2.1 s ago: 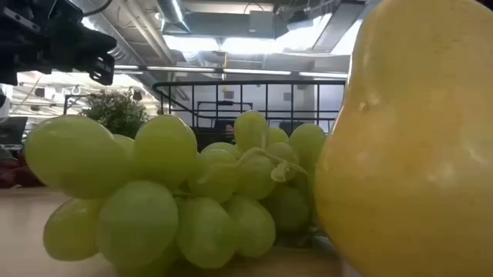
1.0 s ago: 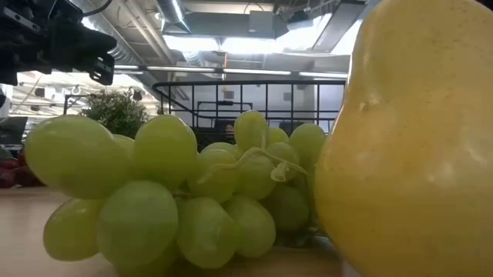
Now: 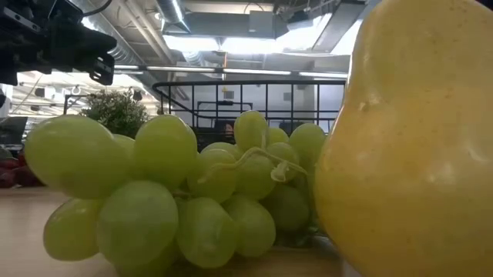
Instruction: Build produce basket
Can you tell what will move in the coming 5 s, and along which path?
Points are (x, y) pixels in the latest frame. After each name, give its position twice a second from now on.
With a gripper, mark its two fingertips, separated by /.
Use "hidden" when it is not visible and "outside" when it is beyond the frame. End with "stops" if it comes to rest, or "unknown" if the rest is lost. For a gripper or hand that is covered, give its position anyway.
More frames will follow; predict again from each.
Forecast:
robot's left gripper: (113, 39)/(113, 39) (113, 39)/(113, 39) (113, 39)/(113, 39) (121, 24)/(121, 24) (128, 14)/(128, 14) (140, 25)/(140, 25) (141, 25)/(141, 25) (141, 26)/(141, 26) (147, 22)/(147, 22) stops
robot's right gripper: (442, 1)/(442, 1) (393, 4)/(393, 4) (402, 20)/(402, 20) (416, 21)/(417, 22) (405, 35)/(415, 43) (453, 48)/(466, 50) (416, 66)/(427, 68) (380, 82)/(389, 84) (369, 113)/(377, 113) (370, 142)/(378, 142) (379, 151)/(386, 149)

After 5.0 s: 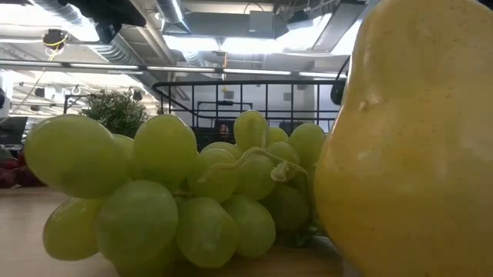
robot's right gripper: (379, 151)/(386, 149) (377, 161)/(384, 160) (378, 155)/(386, 154) (381, 155)/(389, 154) (388, 163)/(396, 162) (388, 164)/(392, 163) (377, 162)/(378, 162) (365, 155)/(365, 155) (357, 154)/(364, 155) (370, 119)/(379, 118) (384, 122)/(394, 121)

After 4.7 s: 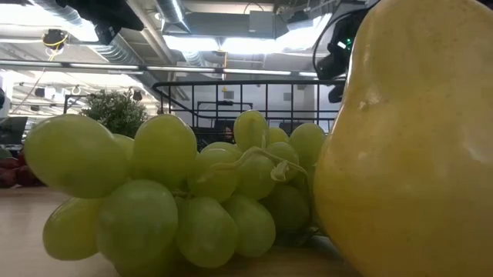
pink dragon fruit: hidden hidden hidden hidden hidden hidden hidden (303, 78) (298, 59) (296, 53) (299, 62)
robot's right gripper: (374, 119)/(384, 117) (404, 123)/(414, 122) (402, 136)/(412, 133) (403, 137)/(414, 134) (408, 145)/(415, 143) (399, 140)/(399, 140) (359, 102)/(359, 102) (303, 53)/(303, 53) (298, 26)/(298, 26) (302, 29)/(302, 29) (302, 31)/(302, 31)

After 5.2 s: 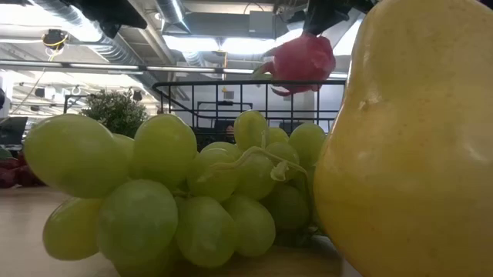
pink dragon fruit: (300, 63) (295, 63) (292, 63) (291, 63) (292, 63) (292, 63) (293, 62) (293, 62) (293, 60) (283, 78) (264, 100)
robot's left gripper: (148, 24)/(148, 24) (154, 37)/(153, 33) (199, 35)/(197, 36) (228, 39)/(225, 42) (236, 60)/(234, 63) (237, 59)/(235, 62) (242, 69)/(240, 73) (242, 67)/(241, 71) (242, 68)/(242, 68) (243, 66)/(243, 66) (237, 77)/(237, 77)
robot's right gripper: (302, 32)/(302, 32) (301, 34)/(302, 34) (292, 30)/(293, 30) (291, 31)/(291, 31) (292, 31)/(292, 31) (291, 31)/(291, 31) (291, 31)/(291, 31) (291, 31)/(291, 31) (291, 31)/(291, 31) (284, 37)/(289, 40) (277, 34)/(289, 40)

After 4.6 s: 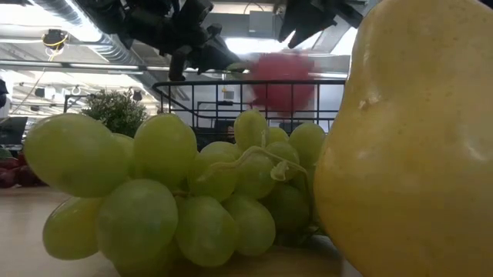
pink dragon fruit: (280, 83) (258, 106) (235, 128) (224, 138) (223, 140) stops
robot's left gripper: (243, 66)/(243, 66) (232, 87)/(232, 87) (226, 94)/(226, 94) (223, 98)/(222, 100) (225, 97)/(222, 101) (222, 86)/(220, 91) (209, 65)/(210, 68) (171, 97)/(173, 96) (161, 105)/(165, 102) stops
robot's right gripper: (279, 35)/(288, 39) (277, 35)/(289, 39) (280, 36)/(292, 40) (279, 37)/(292, 41) (279, 37)/(291, 41) (279, 37)/(292, 41) (279, 30)/(289, 35) (273, 40)/(279, 48) (263, 60)/(269, 69) (257, 111)/(264, 118) (256, 130)/(264, 135)

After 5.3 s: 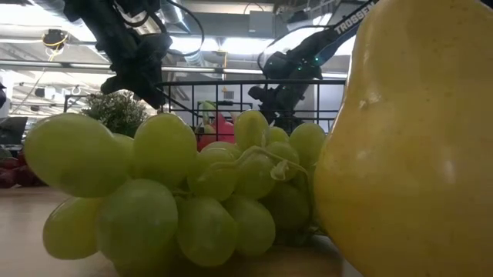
pink dragon fruit: hidden hidden hidden hidden (267, 90) (270, 44) (263, 27) (262, 21) (267, 43) (268, 71) (279, 81)
robot's left gripper: (161, 105)/(165, 102) (161, 105)/(165, 102) (162, 105)/(165, 102) (163, 104)/(166, 102) (163, 104)/(166, 102) (193, 76)/(195, 74) (229, 59)/(230, 57) (237, 49)/(239, 48) (240, 46)/(241, 45) (243, 56)/(243, 55) (245, 65)/(246, 64)
robot's right gripper: (256, 130)/(264, 135) (255, 140)/(262, 145) (258, 142)/(258, 142) (255, 120)/(255, 120) (264, 63)/(264, 63) (268, 15)/(268, 15) outside outside (275, 18)/(275, 18) (283, 61)/(283, 61) (281, 68)/(281, 68)

